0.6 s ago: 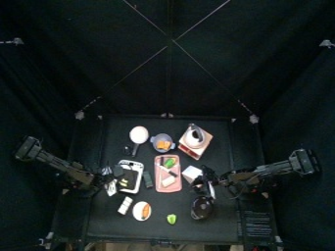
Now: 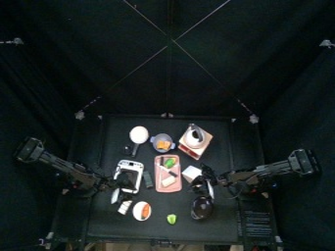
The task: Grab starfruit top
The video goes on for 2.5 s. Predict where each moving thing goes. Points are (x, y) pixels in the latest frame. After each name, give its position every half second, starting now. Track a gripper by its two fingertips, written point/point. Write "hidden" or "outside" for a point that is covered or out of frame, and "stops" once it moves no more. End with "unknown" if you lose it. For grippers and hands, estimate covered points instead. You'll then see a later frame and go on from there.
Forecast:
right gripper: (201, 197)/(198, 184) (188, 213)/(188, 204) (180, 222)/(186, 210) (174, 227)/(186, 213) (171, 229)/(183, 214) (169, 226)/(181, 213)

